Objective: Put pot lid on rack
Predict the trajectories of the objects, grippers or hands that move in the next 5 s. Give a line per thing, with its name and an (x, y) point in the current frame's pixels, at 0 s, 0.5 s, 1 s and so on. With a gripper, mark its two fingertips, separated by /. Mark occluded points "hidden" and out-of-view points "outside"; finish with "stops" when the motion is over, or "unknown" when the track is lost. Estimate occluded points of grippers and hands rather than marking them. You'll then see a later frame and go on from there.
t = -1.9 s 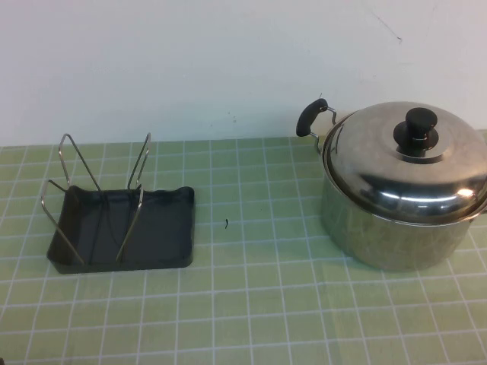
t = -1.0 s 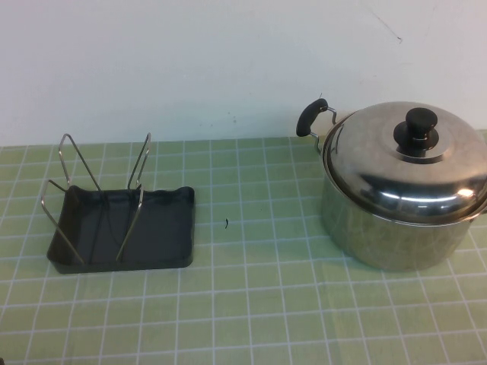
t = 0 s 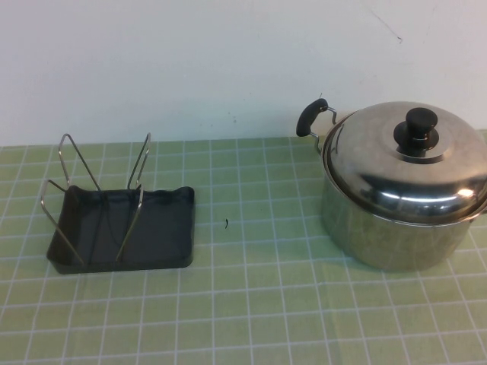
steel pot lid with black knob: (409, 158) (409, 158) (409, 158) (409, 158) (409, 158) (413, 145) (349, 121) (190, 219) (124, 239) (103, 197) (88, 148)
robot's left gripper: outside outside outside (32, 192)/(32, 192) (35, 194)/(35, 195) (27, 205)/(27, 205) (71, 220)/(42, 192) (99, 240)/(64, 218) (91, 239)/(84, 237) (59, 191)/(57, 188) (81, 112)/(89, 111)
robot's right gripper: outside outside outside (429, 100)/(457, 85) (404, 129)/(440, 106) (409, 130)/(429, 115) (405, 48)/(429, 15) (182, 196)/(198, 143) (156, 199)/(173, 150) (166, 148)/(203, 67) (219, 140)/(221, 135)

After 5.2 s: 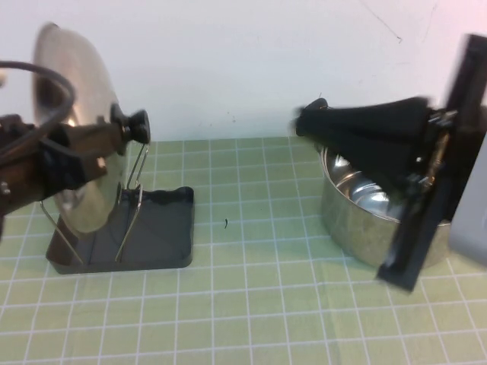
steel pot lid with black knob: (82, 128) (105, 165) (106, 177) (100, 180) stops
robot's left gripper: (109, 132)/(116, 132) (131, 176)/(138, 177) (129, 178)/(148, 185) (90, 140)/(123, 154) outside outside (54, 276)/(54, 276) (20, 258)/(20, 258) (19, 270)/(20, 270) outside outside
robot's right gripper: (301, 119)/(301, 118) (364, 131)/(364, 131) (359, 145)/(359, 145) (358, 148)/(358, 148) outside outside outside outside outside stops

